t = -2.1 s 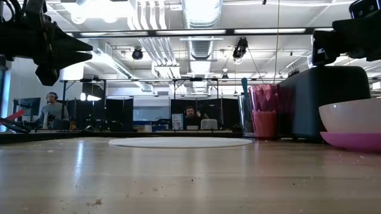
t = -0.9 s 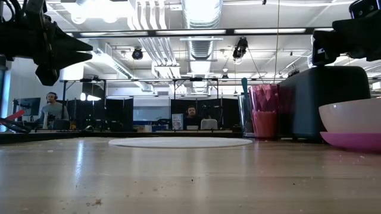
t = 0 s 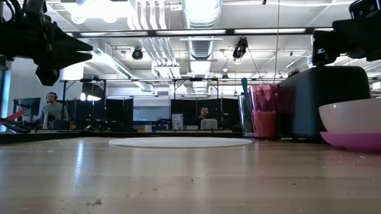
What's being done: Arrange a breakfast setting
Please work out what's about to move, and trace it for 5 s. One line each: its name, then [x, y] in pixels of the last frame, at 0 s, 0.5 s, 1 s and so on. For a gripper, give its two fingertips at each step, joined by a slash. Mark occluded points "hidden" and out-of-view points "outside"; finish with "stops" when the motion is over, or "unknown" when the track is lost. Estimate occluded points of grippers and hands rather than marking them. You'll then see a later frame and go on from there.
robot's left gripper: [92, 55]/[92, 49] [92, 55]/[92, 49] [92, 55]/[92, 49] [92, 55]/[92, 49] [92, 49]/[92, 42] [90, 23]/[89, 16] [93, 12]/[92, 5] [71, 19]/[72, 14] [43, 20]/[45, 12] [16, 6]/outside outside

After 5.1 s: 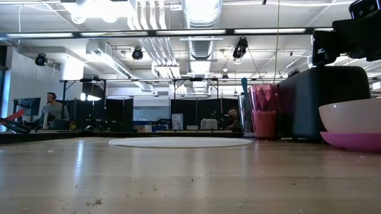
orange and white cereal box: hidden hidden hidden hidden hidden hidden hidden [12, 68] [21, 74] [36, 76] [45, 76]
robot's left gripper: outside outside outside outside outside outside outside outside [31, 35]/[31, 35] [63, 40]/[63, 40] [77, 51]/[77, 51]

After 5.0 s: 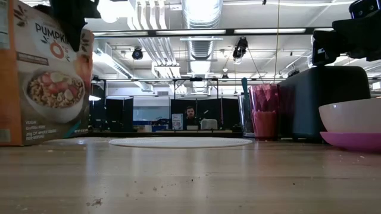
orange and white cereal box: [43, 76] [61, 80] [68, 85] [75, 88] [79, 90] [77, 89] stops
robot's left gripper: [76, 51]/[76, 51] [91, 57]/[91, 57] [99, 69]/[99, 69] [103, 73]/[103, 73] [104, 74]/[104, 74] [101, 74]/[103, 74] [97, 64]/[104, 65] [99, 55]/[107, 55] [107, 44]/[113, 43] [127, 50]/[133, 48] [132, 74]/[140, 75]

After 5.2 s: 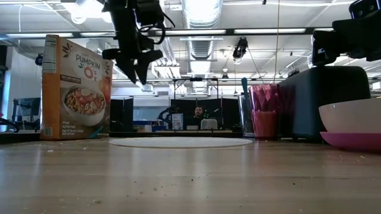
round white woven placemat: [180, 142] [180, 142] [180, 142] [180, 142] [176, 143] [170, 144] [167, 145] [167, 145] [166, 145] [161, 147] [154, 150]
robot's left gripper: [136, 83]/[143, 84] [141, 107]/[148, 109] [154, 122]/[159, 124] [156, 134]/[162, 136] [141, 140]/[147, 143] [131, 128]/[137, 129] [160, 112]/[166, 114] [160, 131]/[166, 134] [154, 138]/[160, 141] [134, 148]/[139, 151] [125, 145]/[129, 147]

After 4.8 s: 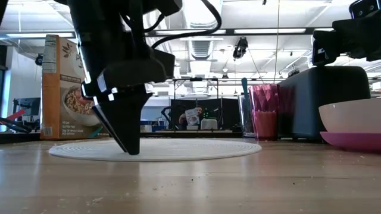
robot's left gripper: [124, 150]/[129, 152] [148, 122]/[154, 124] [149, 146]/[155, 150] [150, 142]/[156, 146] [158, 95]/[165, 98] [119, 56]/[126, 64] [128, 82]/[135, 79] [166, 80]/[165, 71] [170, 69]/[169, 53] [170, 38]/[160, 17] [175, 40]/[169, 18]
robot's right gripper: [331, 34]/[315, 42] [331, 34]/[315, 42] [331, 34]/[315, 42] [331, 34]/[315, 42] [331, 34]/[315, 42] [331, 34]/[315, 42] [331, 34]/[315, 42] [331, 34]/[315, 42] [331, 34]/[315, 42] [331, 34]/[315, 42] [326, 24]/[312, 34]

